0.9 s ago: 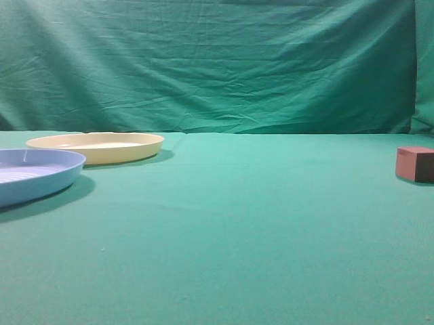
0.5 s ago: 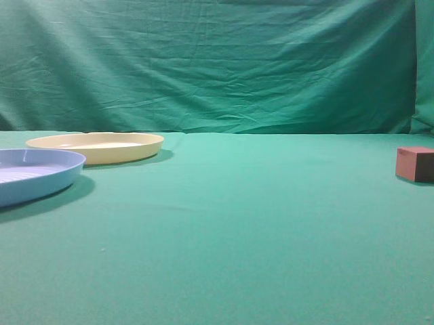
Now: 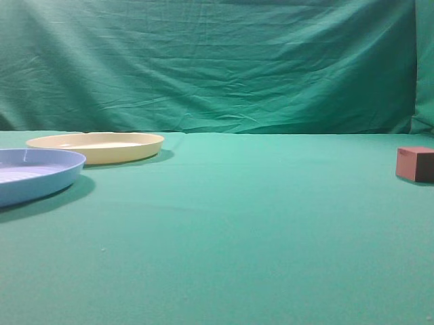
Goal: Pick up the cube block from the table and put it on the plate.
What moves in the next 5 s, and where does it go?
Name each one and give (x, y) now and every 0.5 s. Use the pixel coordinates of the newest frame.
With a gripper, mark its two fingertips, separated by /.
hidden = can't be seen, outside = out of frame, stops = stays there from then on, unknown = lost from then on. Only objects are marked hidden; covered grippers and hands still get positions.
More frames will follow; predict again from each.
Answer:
reddish-brown cube block: (416, 164) (416, 164) (416, 164) (416, 164) (376, 137) (331, 107) (285, 77) (226, 93) (164, 118) (105, 142) (105, 142)
robot's right gripper: outside outside outside outside (403, 125)/outside (395, 171)/(426, 166) (300, 85)/(314, 85) (109, 105)/(124, 104) (83, 119)/(124, 119) (137, 16)/(142, 19) outside

